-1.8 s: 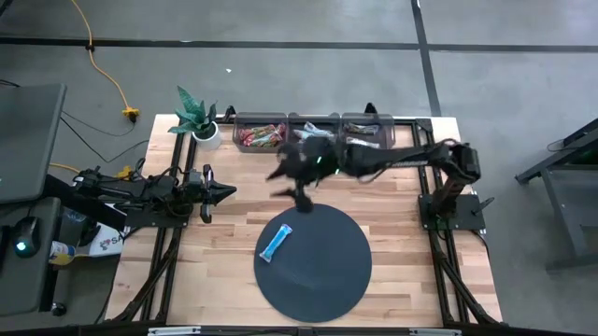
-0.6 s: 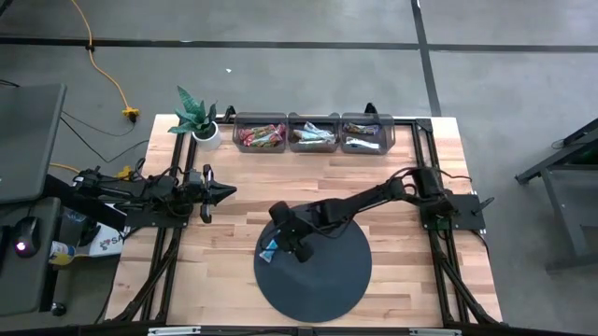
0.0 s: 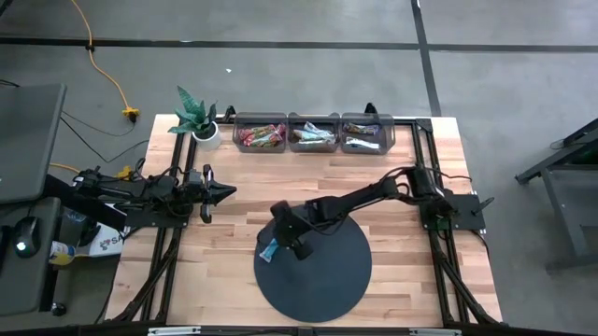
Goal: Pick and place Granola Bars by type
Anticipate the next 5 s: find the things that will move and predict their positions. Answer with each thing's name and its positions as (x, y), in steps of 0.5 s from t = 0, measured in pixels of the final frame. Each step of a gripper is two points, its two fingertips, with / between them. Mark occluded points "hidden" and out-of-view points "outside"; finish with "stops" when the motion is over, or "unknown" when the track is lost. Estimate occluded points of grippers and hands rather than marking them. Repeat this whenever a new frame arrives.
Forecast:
blue granola bar: (276, 243) (276, 243) (276, 242) (277, 241) (273, 234) (276, 218) (308, 174) (340, 130) (355, 116) (358, 122) (361, 127)
right gripper: (268, 237)/(281, 248) (274, 238)/(280, 244) (278, 237)/(282, 241) (279, 236)/(283, 239) (277, 228)/(280, 232) (281, 213)/(284, 217) (312, 170)/(314, 175) (343, 127)/(344, 132) (357, 114)/(358, 118) (359, 120)/(360, 124) (361, 124)/(362, 129)

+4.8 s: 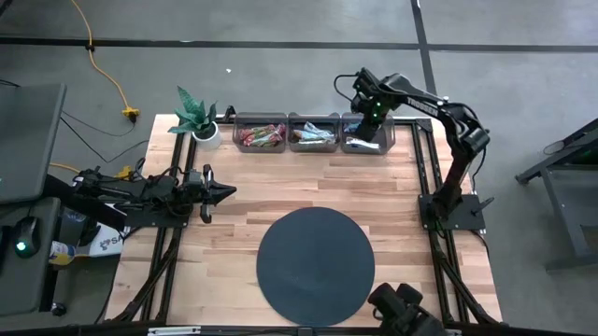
right gripper: (361, 123)/(362, 128) (361, 125)/(362, 130) (361, 128)/(362, 132) (361, 130)/(362, 134) (360, 130)/(362, 138) (360, 130)/(363, 139) (358, 128)/(360, 136) (355, 133)/(358, 139) (363, 143)/(363, 146) (386, 144)/(386, 147) (400, 153)/(400, 155)

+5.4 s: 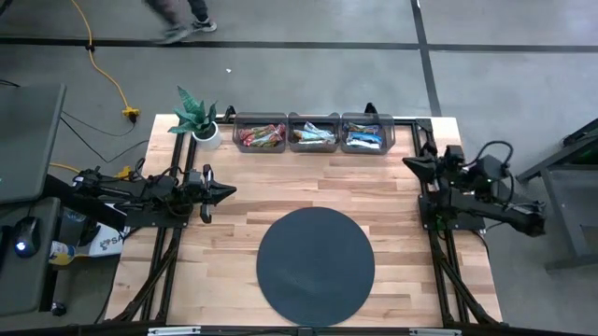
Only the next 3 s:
right gripper: (403, 159)/(403, 161) (397, 166)/(397, 168) (388, 177)/(388, 179) (378, 188)/(378, 190) (374, 193)/(374, 195) stops

